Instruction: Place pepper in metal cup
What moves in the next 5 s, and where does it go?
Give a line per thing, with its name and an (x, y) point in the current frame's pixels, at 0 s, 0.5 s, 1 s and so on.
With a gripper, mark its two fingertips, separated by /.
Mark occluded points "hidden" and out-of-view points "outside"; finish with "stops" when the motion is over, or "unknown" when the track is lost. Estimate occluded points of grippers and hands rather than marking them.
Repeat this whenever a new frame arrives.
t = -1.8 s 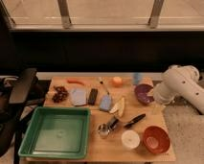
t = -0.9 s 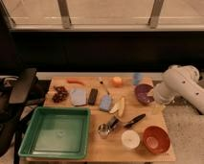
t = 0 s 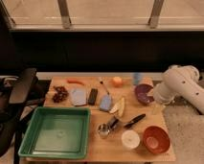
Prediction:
robot's right gripper: (152, 114)/(147, 96) (147, 112)/(141, 94) (131, 109)/(124, 90) (121, 108)/(113, 90) (121, 108)/(113, 90) (111, 100)/(103, 84) (96, 90)/(87, 76) (93, 89)/(84, 75) (91, 89)/(83, 75) (88, 86)/(80, 72) (85, 86)/(77, 73)

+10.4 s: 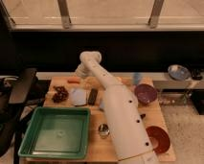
red chili pepper: (75, 81) (75, 81) (75, 82) (75, 83) (76, 81) (79, 77) (84, 76) (90, 82) (93, 88) (95, 93) (95, 94)
robot's right gripper: (81, 87)/(75, 76) (80, 88)/(74, 76) (79, 87)/(75, 79) (77, 84)/(77, 83) (77, 82)/(77, 82) (79, 75)/(78, 74) (88, 76)/(87, 75) (93, 82)/(92, 81) (97, 89)/(96, 88) (98, 92)/(98, 91) (98, 93)/(98, 91)

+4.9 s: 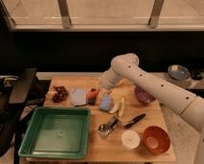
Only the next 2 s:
red chili pepper: (95, 93) (96, 99) (97, 114) (98, 124) (99, 130)
robot's right gripper: (98, 93)/(98, 91) (99, 97)/(99, 96) (100, 114)/(100, 113) (102, 122)/(101, 121) (103, 128)/(103, 127)

